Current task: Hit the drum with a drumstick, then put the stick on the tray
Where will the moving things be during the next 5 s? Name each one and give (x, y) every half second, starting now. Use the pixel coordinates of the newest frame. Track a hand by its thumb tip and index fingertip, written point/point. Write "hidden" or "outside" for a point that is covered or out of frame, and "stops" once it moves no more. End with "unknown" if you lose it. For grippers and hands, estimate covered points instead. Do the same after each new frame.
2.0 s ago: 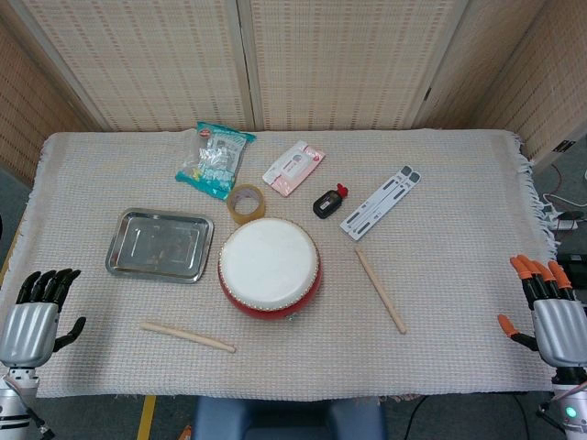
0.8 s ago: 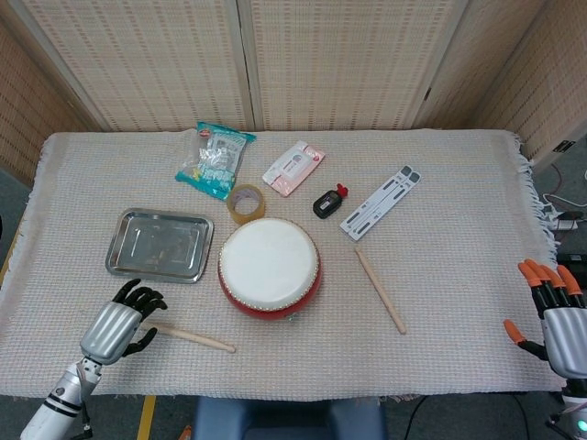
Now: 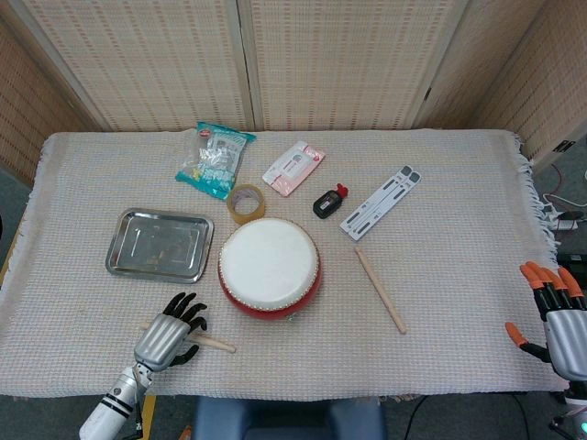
wooden drumstick: (187, 336) (187, 336) (187, 336) (188, 336) (190, 335) (186, 321) (176, 315) (178, 312) (179, 310) (182, 308) (169, 316)
left robot hand: (196, 346)/(205, 329) (203, 349)/(208, 333) (202, 346)/(207, 334) (201, 343)/(205, 334) (202, 341)/(205, 331) (189, 327)/(191, 315) (173, 314)/(176, 304) (173, 310)/(176, 301) (173, 306)/(179, 299) (178, 308)/(182, 299) (179, 314)/(180, 304)

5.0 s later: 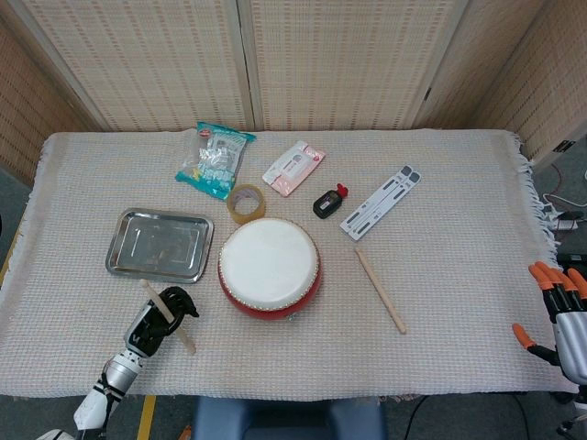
wooden drumstick: (169, 316) (169, 320) (169, 322) (170, 326) (169, 329) (170, 331) (173, 335) (172, 336) (169, 338) (163, 340) (175, 348)
left robot hand: (179, 314)/(180, 304) (191, 325)/(184, 313) (196, 334)/(188, 321) (199, 339)/(188, 328) (201, 346)/(190, 335) (202, 352)/(191, 340) (205, 357)/(191, 346) (205, 360)/(190, 349) (201, 352)/(186, 343) (196, 348)/(178, 342) (205, 363)/(187, 353)

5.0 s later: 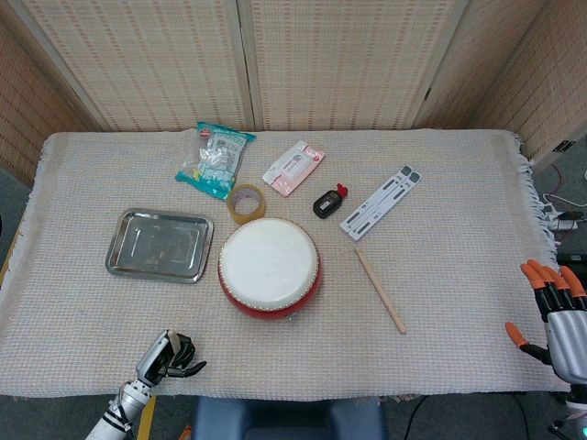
wooden drumstick: (175, 348) (176, 347) (173, 349) (165, 304) (175, 262) (187, 252) (193, 250) (199, 251) (203, 250) (206, 252) (207, 254)
left robot hand: (205, 363)/(187, 353) (201, 353)/(187, 354) (198, 348)/(184, 353) (172, 309)/(163, 306) (171, 268)/(164, 263) (182, 257)/(175, 253) (187, 256)/(180, 252) (191, 258)/(185, 253) (196, 258)/(188, 252) (199, 259)/(192, 253) (200, 260)/(194, 255)
right robot hand: (506, 323)/(522, 265) (508, 324)/(524, 266) (508, 324)/(525, 266) (510, 317)/(525, 257) (509, 314)/(524, 255) (510, 314)/(525, 255) (512, 315)/(528, 256) stops

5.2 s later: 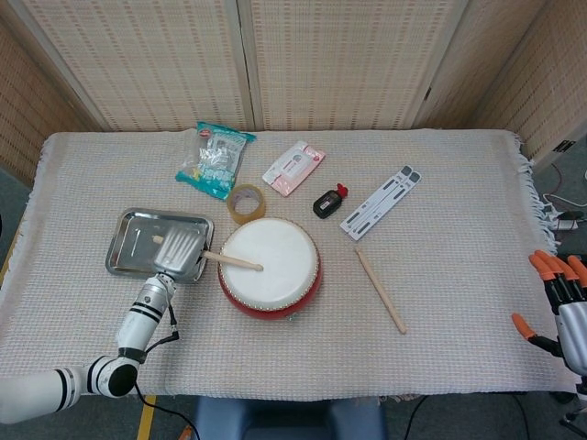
wooden drumstick: (207, 254) (205, 244) (205, 248) (203, 249) (199, 250) (199, 246) (197, 245) (182, 231) (163, 215) (172, 224) (178, 229)
left robot hand: (201, 259)/(194, 255) (197, 253)/(191, 246) (197, 256)/(191, 249) (195, 256)/(188, 250) (191, 257)/(185, 251) (191, 254)/(185, 248) (190, 252)/(183, 247) (174, 240)/(168, 233) (156, 226)/(151, 218) (165, 232)/(161, 225) (169, 238)/(174, 211)
right robot hand: (514, 314)/(530, 256) (514, 313)/(530, 255) (514, 313)/(531, 256) (513, 313)/(530, 255) (513, 313)/(530, 255) (513, 314)/(529, 256) (509, 317)/(522, 259) stops

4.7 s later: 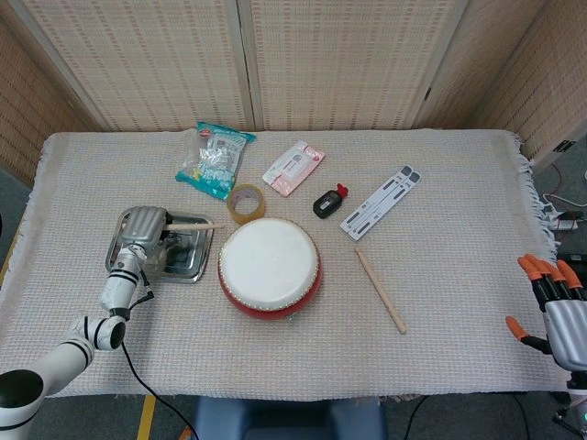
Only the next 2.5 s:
wooden drumstick: (175, 226) (181, 231) (184, 236) stops
left robot hand: (168, 234)/(165, 225) (170, 240)/(181, 203) (166, 245)/(177, 200) (149, 245)/(154, 195) (107, 265)/(101, 213) (76, 300)/(66, 248)

